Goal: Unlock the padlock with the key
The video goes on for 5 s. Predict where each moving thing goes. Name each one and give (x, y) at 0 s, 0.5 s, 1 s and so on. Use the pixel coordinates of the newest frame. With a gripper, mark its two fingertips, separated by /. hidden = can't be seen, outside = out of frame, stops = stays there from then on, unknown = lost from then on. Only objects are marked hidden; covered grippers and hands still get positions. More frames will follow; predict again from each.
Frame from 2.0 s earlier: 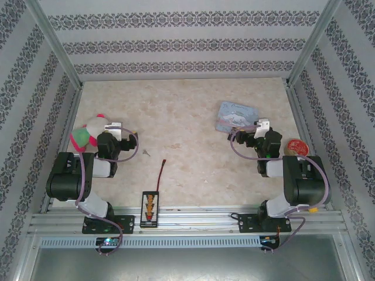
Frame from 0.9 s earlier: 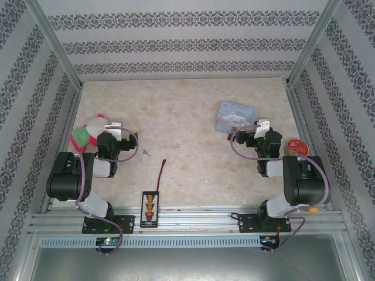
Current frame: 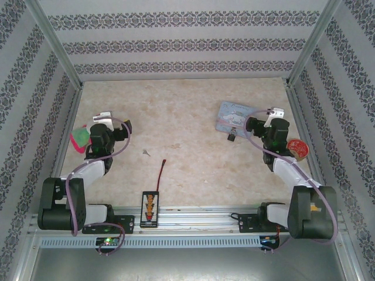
light blue tin box: (237, 119) (237, 119) (237, 119) (237, 119) (234, 119) (215, 119) (182, 127) (176, 128) stops
small black padlock: (231, 137) (231, 137) (231, 137) (231, 137) (230, 136) (215, 136) (184, 145) (179, 146) stops
robot's left gripper: (105, 123)/(126, 121) (110, 136)/(128, 129) (128, 134)/(146, 129) (181, 108)/(195, 105) (210, 108)/(220, 106) (200, 112)/(205, 111) (176, 124)/(181, 123) (163, 119)/(172, 116) (145, 135)/(155, 134) (138, 150)/(144, 150) (138, 154)/(146, 153)
robot's right gripper: (252, 117)/(272, 121) (245, 122)/(264, 130) (243, 118)/(262, 126) (246, 116)/(261, 126) (241, 115)/(252, 123) (225, 113)/(234, 119) (189, 121)/(198, 125) (187, 115)/(198, 119) (200, 113)/(217, 114) (202, 115)/(223, 115) (204, 113)/(225, 114)

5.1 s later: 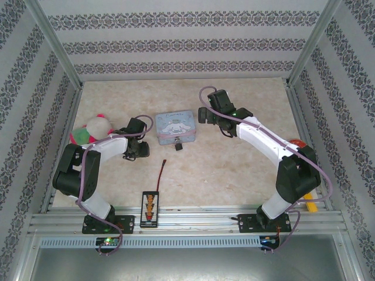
small silver keys: hidden hidden hidden hidden (166, 116) (168, 116) (170, 116) (171, 117) (172, 118) (172, 120) (172, 121)
robot's left gripper: (139, 154)/(146, 153) (142, 152)/(142, 152) (145, 143)/(145, 143) (157, 127)/(157, 127) (163, 113)/(163, 113) (166, 114)/(166, 114) (167, 116)/(167, 116) (169, 117)/(169, 117) (169, 119)/(169, 119) stops
robot's right gripper: (204, 114)/(225, 114) (204, 115)/(225, 116) (199, 122)/(218, 123) (183, 123)/(191, 126) (180, 122)/(186, 123) (175, 124)/(181, 120) (169, 123)/(176, 116) (169, 122)/(175, 115) (171, 121)/(175, 116) (173, 119)/(173, 118) (177, 118)/(180, 116)

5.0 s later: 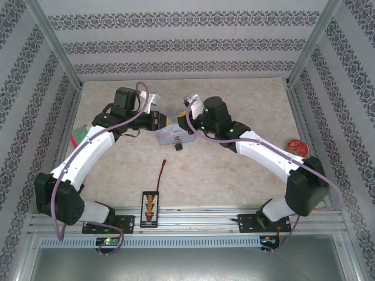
small silver keys: (172, 121) hidden hidden hidden hidden (199, 162) hidden hidden hidden hidden hidden
robot's left gripper: (169, 122)/(169, 122) (184, 142)/(184, 142) (185, 161)/(185, 161) (197, 164)/(197, 164) (200, 162)/(205, 169) (168, 135)/(185, 142) (140, 139)/(159, 136) (139, 138)/(158, 133) (138, 139)/(157, 134) (141, 138)/(159, 134) (162, 143)/(173, 141)
robot's right gripper: (177, 118)/(180, 116) (213, 128)/(219, 127) (230, 131)/(238, 132) (232, 131)/(240, 132) (234, 132)/(243, 133) (217, 145)/(226, 145) (199, 158)/(208, 159) (197, 161)/(203, 162) (198, 161)/(201, 162) (201, 161)/(201, 161) (197, 157)/(197, 157)

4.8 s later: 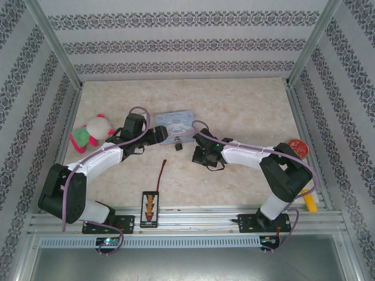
small silver keys: hidden (190, 153) (189, 148) (189, 147) (188, 146) (188, 145) (190, 142) (191, 139) (192, 138) (192, 137) (196, 135)
robot's left gripper: (151, 137)/(165, 133) (174, 147)/(181, 146) (181, 146)/(186, 145) (185, 147)/(188, 146) (187, 146)/(189, 146) (187, 144)/(187, 144) (185, 132)/(185, 132) (190, 135)/(190, 135) (191, 135)/(191, 135) stops
robot's right gripper: (199, 160)/(199, 160) (194, 156)/(195, 156) (193, 151)/(193, 151) (192, 150)/(192, 150) (191, 149)/(191, 150) (192, 149)/(195, 150) (202, 141)/(210, 143) (193, 139)/(197, 137) (191, 139)/(193, 137) stops

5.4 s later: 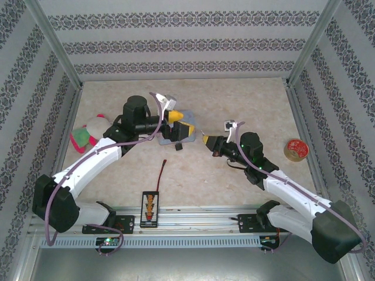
light blue tin box: (176, 127) (176, 127) (176, 127) (177, 125) (178, 122) (178, 120) (179, 118) (180, 117) (183, 119) (185, 122) (187, 124)
small black padlock: (179, 146) (179, 146) hidden hidden hidden hidden hidden hidden hidden hidden (194, 143)
small silver keys: (203, 133) (209, 140) (212, 143) (215, 144) (216, 143) (215, 143) (215, 143) (215, 143) (209, 146) (202, 149) (198, 151)
robot's left gripper: (184, 116)/(193, 127) (173, 123)/(191, 127) (168, 143)/(185, 144) (171, 141)/(183, 141) (170, 137)/(180, 138) (171, 135)/(180, 136) (172, 134)/(181, 135) (178, 133)/(183, 134) (188, 140)/(193, 139) (192, 143)/(197, 141) (193, 144)/(198, 142)
robot's right gripper: (204, 138)/(204, 138) (210, 144)/(211, 145) (212, 150)/(213, 150) (217, 148)/(217, 148) (217, 147)/(217, 147) (216, 147)/(216, 147) (216, 146)/(216, 146) (216, 147)/(216, 147) (213, 156)/(213, 156) (203, 157)/(203, 157) (200, 154)/(200, 154)

